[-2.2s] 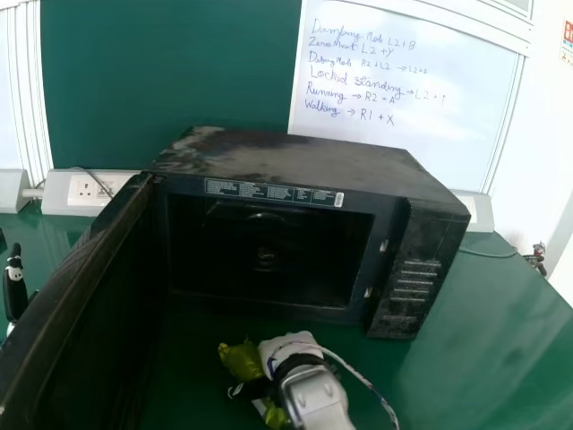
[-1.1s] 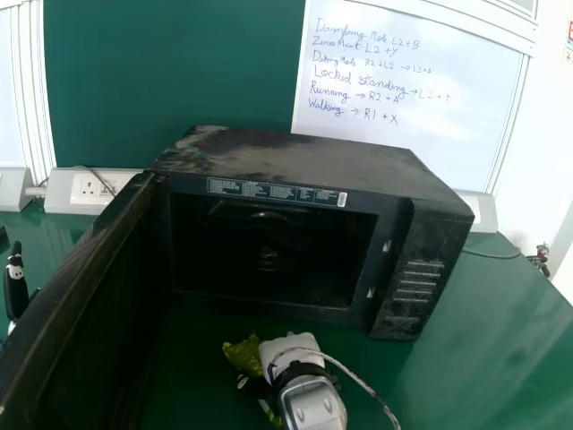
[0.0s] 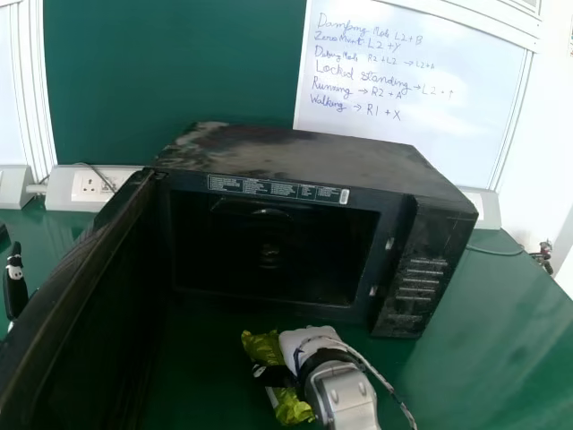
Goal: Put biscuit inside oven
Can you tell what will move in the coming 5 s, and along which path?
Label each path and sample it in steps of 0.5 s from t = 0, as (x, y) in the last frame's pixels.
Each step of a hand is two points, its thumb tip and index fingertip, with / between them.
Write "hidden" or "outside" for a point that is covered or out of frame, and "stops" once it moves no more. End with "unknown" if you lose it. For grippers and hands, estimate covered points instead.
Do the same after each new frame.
yellow-green biscuit packet: (277, 376) (279, 361) (280, 346) (277, 327) (268, 300) (263, 280) (260, 269) (253, 264) (246, 265) stops
right robot hand: (253, 371)/(270, 354) (256, 355)/(273, 338) (257, 339)/(275, 322) (254, 319)/(272, 303) (248, 292)/(266, 278) (246, 272)/(264, 258) (246, 255)/(265, 243) (246, 241)/(267, 228) (239, 242)/(260, 225) (229, 228)/(251, 213) (227, 222)/(252, 207)

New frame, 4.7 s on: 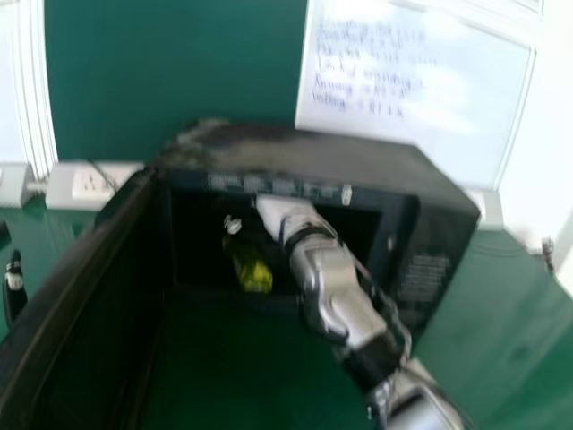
black microwave oven door: (88, 324) (88, 324) (88, 324) (88, 324) (88, 324) (88, 324) (88, 324) (88, 324) (98, 326) (154, 326) (241, 309)
left robot hand: (16, 250)/(62, 286) (16, 250)/(62, 286) (17, 249)/(62, 285) (17, 249)/(63, 285) (19, 248)/(64, 284) (20, 247)/(64, 283) (19, 247)/(64, 283) (20, 242)/(66, 279) (34, 235)/(80, 272) (55, 228)/(111, 258) (73, 224)/(141, 246)
right robot hand: (225, 218)/(248, 204) (227, 228)/(253, 213) (224, 248)/(253, 233) (226, 268)/(255, 253) (248, 286)/(270, 276) (285, 284)/(299, 290) (366, 255)/(352, 288) (428, 244)/(398, 277) (459, 240)/(424, 266) (471, 236)/(439, 261) (467, 239)/(443, 263)

